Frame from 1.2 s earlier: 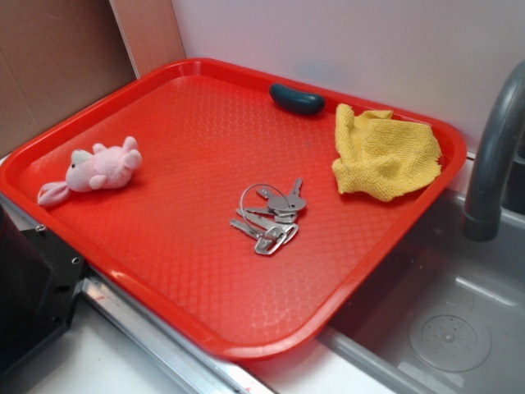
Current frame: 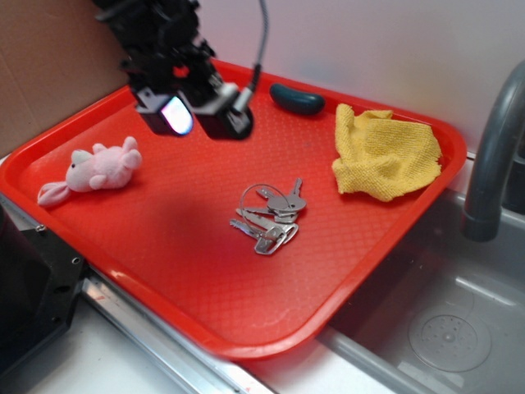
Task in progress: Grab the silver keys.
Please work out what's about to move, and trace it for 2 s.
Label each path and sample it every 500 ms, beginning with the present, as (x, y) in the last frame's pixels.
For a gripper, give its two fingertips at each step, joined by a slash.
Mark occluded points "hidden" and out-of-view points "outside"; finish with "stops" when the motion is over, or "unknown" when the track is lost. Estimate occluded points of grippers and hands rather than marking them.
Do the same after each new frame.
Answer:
silver keys on a wire ring: (270, 218) (271, 218) (274, 222) (197, 169) (74, 82)
robot's right gripper: (198, 142)/(244, 145) (252, 217)/(299, 231) (278, 227)/(301, 235) (226, 164)/(238, 171) (36, 29)/(48, 34)

